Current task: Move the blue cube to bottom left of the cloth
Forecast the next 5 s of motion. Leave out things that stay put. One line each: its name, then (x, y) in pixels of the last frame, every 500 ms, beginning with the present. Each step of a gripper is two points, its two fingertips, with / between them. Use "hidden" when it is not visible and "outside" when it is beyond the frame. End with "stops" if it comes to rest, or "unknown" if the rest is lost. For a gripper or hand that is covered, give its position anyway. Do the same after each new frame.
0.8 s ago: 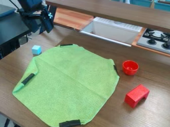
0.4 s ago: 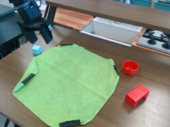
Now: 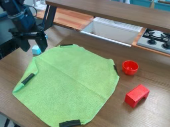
light blue cube: (37, 50) hidden (37, 50) (37, 50) (37, 50) (36, 50) (36, 50) (36, 51) (40, 47) (42, 63) (41, 72)
black robot gripper: (26, 51)/(43, 52) (19, 56)/(37, 58) (17, 53)/(34, 53) (20, 51)/(36, 50) (25, 50)/(40, 49) (28, 50)/(42, 50) (29, 51)/(40, 51) (31, 52)/(39, 52) (33, 48)/(42, 49) (36, 63)/(43, 65) (35, 72)/(42, 75)

